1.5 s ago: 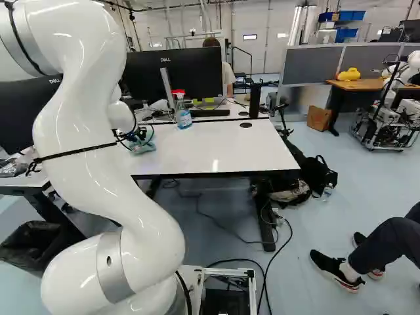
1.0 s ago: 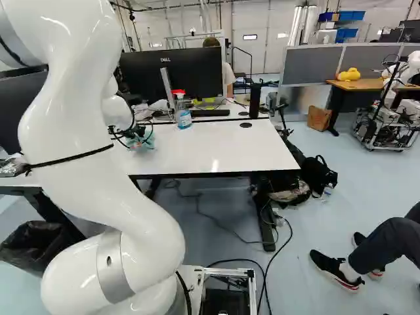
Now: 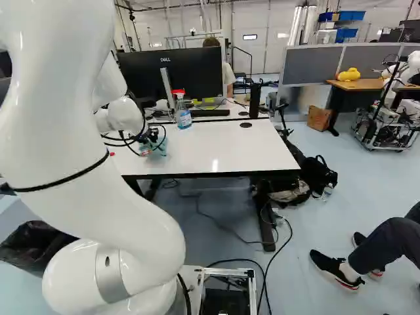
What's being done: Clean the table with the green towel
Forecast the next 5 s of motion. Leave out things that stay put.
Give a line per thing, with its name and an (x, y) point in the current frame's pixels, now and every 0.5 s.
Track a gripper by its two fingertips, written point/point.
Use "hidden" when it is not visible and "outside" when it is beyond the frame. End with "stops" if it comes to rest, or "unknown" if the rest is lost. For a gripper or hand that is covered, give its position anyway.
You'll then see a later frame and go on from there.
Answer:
green towel: (153, 146) (154, 141) (155, 136) (156, 132) (154, 130) (153, 128) (154, 132) (156, 136) (156, 137) (157, 135) (156, 133)
robot's right gripper: (153, 144)/(157, 143) (156, 144)/(160, 144) (157, 135)/(161, 135) (155, 129)/(159, 128) (151, 126)/(155, 125) (152, 125)/(156, 124) (155, 129)/(158, 129) (156, 134)/(159, 133) (157, 137)/(160, 136) (160, 135)/(163, 135) (158, 133)/(161, 132)

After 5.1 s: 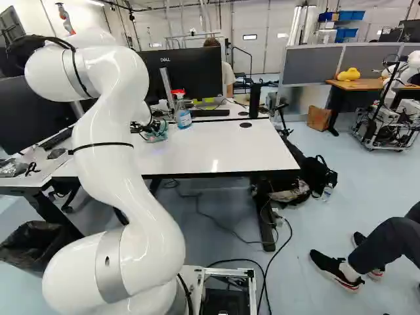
green towel: (156, 133) (152, 135) (151, 137) (158, 138) (160, 137) (157, 135) (151, 137) (150, 140) (151, 142) (151, 140) (155, 142)
robot's right gripper: (156, 133)/(159, 133) (149, 136)/(152, 135) (151, 139)/(154, 138) (158, 139)/(161, 138) (163, 136)/(166, 136) (157, 136)/(160, 135) (149, 138)/(152, 137) (148, 141)/(152, 140) (151, 142)/(155, 141) (150, 137)/(154, 136) (155, 139)/(158, 138)

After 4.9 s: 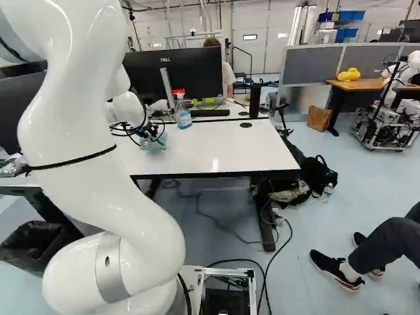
green towel: (154, 142) (159, 144) (164, 147) (169, 147) (173, 148) (177, 148) (176, 153) (175, 157) stops
robot's right gripper: (153, 138)/(157, 138) (159, 141)/(163, 141) (166, 144)/(170, 143) (166, 144)/(170, 143) (169, 142)/(173, 141) (177, 144)/(181, 144) (170, 144)/(188, 143) (166, 144)/(193, 142) (175, 144)/(202, 143) (185, 144)/(212, 144) (185, 144)/(212, 144)

